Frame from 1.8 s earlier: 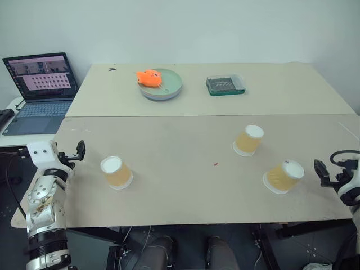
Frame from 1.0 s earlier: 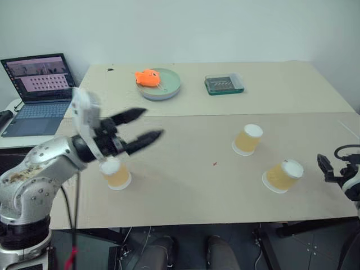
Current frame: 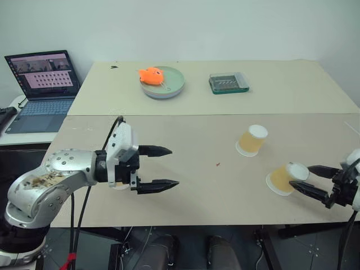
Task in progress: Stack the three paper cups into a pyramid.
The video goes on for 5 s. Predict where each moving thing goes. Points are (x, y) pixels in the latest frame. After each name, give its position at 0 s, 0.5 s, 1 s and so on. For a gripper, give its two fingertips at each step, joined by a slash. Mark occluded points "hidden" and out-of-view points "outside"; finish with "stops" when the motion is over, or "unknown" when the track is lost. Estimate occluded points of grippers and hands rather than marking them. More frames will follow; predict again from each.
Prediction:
yellow paper cup: (284, 177) (284, 177) (284, 177) (284, 177) (283, 177) (282, 177) (281, 177) (244, 157) (204, 144) (184, 148) (179, 150)
yellow paper cup: (249, 140) (249, 140) (249, 140) (249, 140) (249, 140) (249, 140) (249, 140) (249, 140) (249, 140) (245, 139) (241, 137)
left gripper: (172, 152)/(179, 183) (172, 151)/(179, 182) (171, 152)/(179, 182) (171, 153)/(178, 183) (171, 153)/(178, 183) (171, 152)/(178, 183) (171, 152)/(178, 182) (168, 150)/(175, 180) (166, 148)/(174, 177) stops
right gripper: (289, 182)/(307, 168) (279, 176)/(297, 162) (274, 174)/(292, 160) (273, 173)/(291, 159) (272, 172)/(288, 158) (272, 171)/(285, 158) (271, 169)/(282, 158) (235, 155)/(242, 137) (196, 144)/(198, 125) (175, 149)/(176, 132) (170, 150)/(172, 130)

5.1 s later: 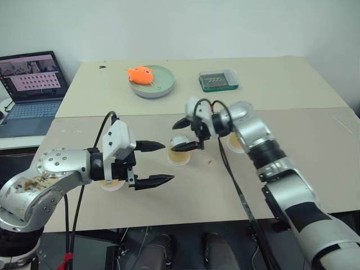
yellow paper cup: (241, 137) (241, 137) (241, 137) (241, 137) (241, 137) (240, 137) (233, 139) (216, 145) (200, 151) stops
left gripper: (166, 146)/(175, 177) (170, 143)/(180, 171) (170, 138)/(183, 164) (170, 137)/(184, 162) (169, 137)/(184, 162) (168, 137)/(182, 162) (167, 137)/(182, 162) (167, 137)/(182, 162) (168, 137)/(182, 163) (166, 137)/(180, 162) (165, 136)/(180, 161)
right gripper: (170, 149)/(172, 128) (205, 138)/(217, 117) (236, 129)/(258, 116) (241, 134)/(268, 126) (235, 133)/(260, 125) (232, 128)/(255, 121) (227, 131)/(244, 123) (210, 141)/(223, 129) (193, 151)/(202, 135) (189, 152)/(199, 133) (193, 149)/(200, 130)

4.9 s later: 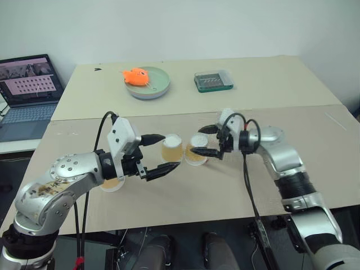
yellow paper cup: (110, 174) (110, 174) (112, 173) (114, 172) (113, 172) (112, 171) (114, 169) (116, 168) (117, 162) (142, 122) (190, 87)
left gripper: (165, 137)/(181, 163) (163, 132)/(179, 156) (116, 150)/(142, 161) (84, 165)/(117, 164) (87, 165)/(119, 165) (88, 168)/(118, 169) (95, 164)/(124, 165) (102, 156)/(127, 158) (105, 146)/(126, 148) (132, 102)/(151, 108) (187, 60)/(202, 74)
right gripper: (190, 150)/(197, 131) (205, 148)/(213, 125) (210, 149)/(217, 126) (213, 150)/(220, 128) (214, 148)/(221, 126) (214, 148)/(221, 126) (214, 148)/(222, 125) (214, 147)/(223, 124) (214, 146)/(223, 123) (214, 145)/(226, 123) (219, 143)/(234, 124)

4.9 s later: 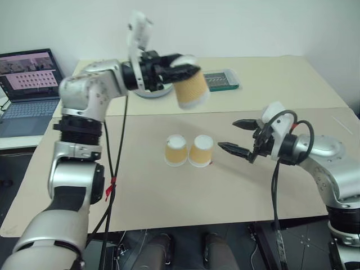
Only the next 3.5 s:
yellow paper cup: (190, 82) (193, 105) (192, 123) (189, 128) stops
left gripper: (184, 55)/(201, 68) (195, 80)/(205, 97) (199, 100)/(204, 118) (197, 108)/(201, 125) (199, 109)/(203, 127) (198, 103)/(201, 122) (188, 72)/(196, 89) (158, 30)/(175, 41)
right gripper: (218, 143)/(232, 124) (222, 143)/(239, 125) (225, 144)/(242, 126) (224, 144)/(241, 126) (223, 145)/(241, 127) (223, 145)/(241, 127) (223, 144)/(240, 127) (227, 143)/(244, 126)

